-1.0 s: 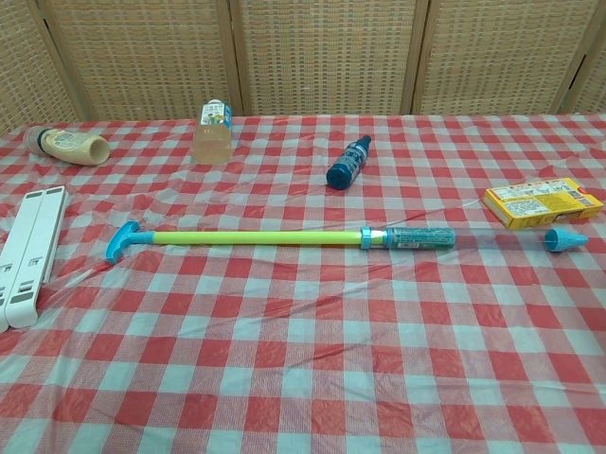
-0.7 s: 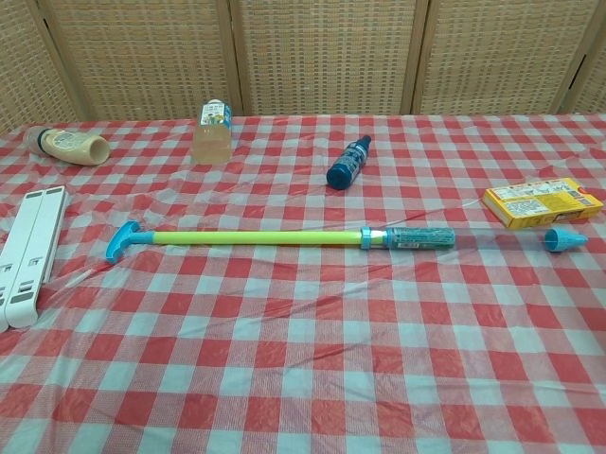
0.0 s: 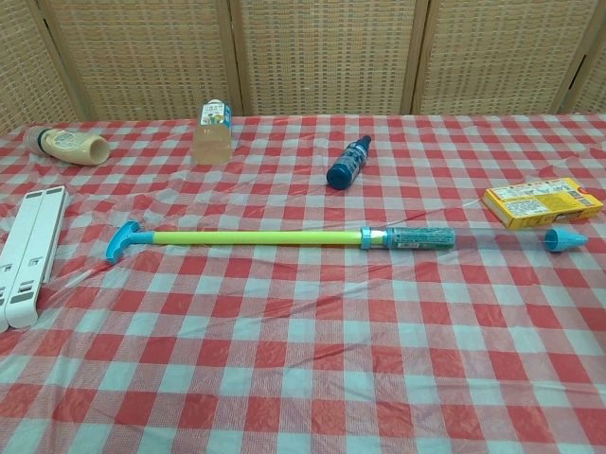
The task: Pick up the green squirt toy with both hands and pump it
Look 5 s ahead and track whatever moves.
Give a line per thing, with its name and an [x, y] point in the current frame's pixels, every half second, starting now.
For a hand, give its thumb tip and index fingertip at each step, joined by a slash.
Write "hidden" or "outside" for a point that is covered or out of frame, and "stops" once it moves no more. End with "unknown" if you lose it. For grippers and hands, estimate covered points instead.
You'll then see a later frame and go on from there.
green and blue squirt toy: [347, 238] [347, 238] [347, 238] [347, 238] [347, 238] [347, 238] [344, 238] [350, 232] [352, 155] [353, 121] [348, 126]
left robot hand: outside [25, 187]/[39, 156] [113, 197]/[124, 177] [133, 220]/[141, 205] [145, 240]/[152, 224] [152, 245]/[157, 232] [153, 249]/[156, 236] [158, 231]/[162, 217] [148, 159]/[151, 143] [127, 127]/[130, 108] [120, 130]/[124, 111]

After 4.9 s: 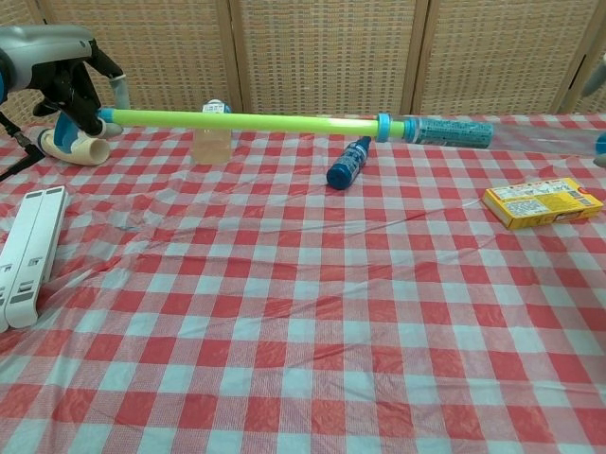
green and blue squirt toy: [347, 126] [353, 126] [345, 125] [343, 128] [342, 127] [344, 128] [342, 134] [343, 137] [348, 139] [351, 144] [327, 207]
left robot hand: [120, 131]/[124, 112] [121, 127]/[125, 108] [116, 128]/[119, 109] [115, 131]/[118, 111] [116, 135]/[120, 116] [142, 141]/[146, 122] [169, 144]/[172, 125] [200, 149]/[203, 130] [220, 150]/[223, 131] [223, 155]/[225, 136] [198, 165]/[210, 116]
right robot hand: [595, 161]/[583, 94] [597, 164]/[593, 115] [604, 166]/[604, 127] [602, 166]/[603, 129] [597, 156]/[601, 122] [559, 152]/[562, 119] [514, 159]/[514, 127] [484, 159]/[484, 129] [472, 160]/[472, 130] [470, 165]/[470, 133] [508, 192]/[490, 108]

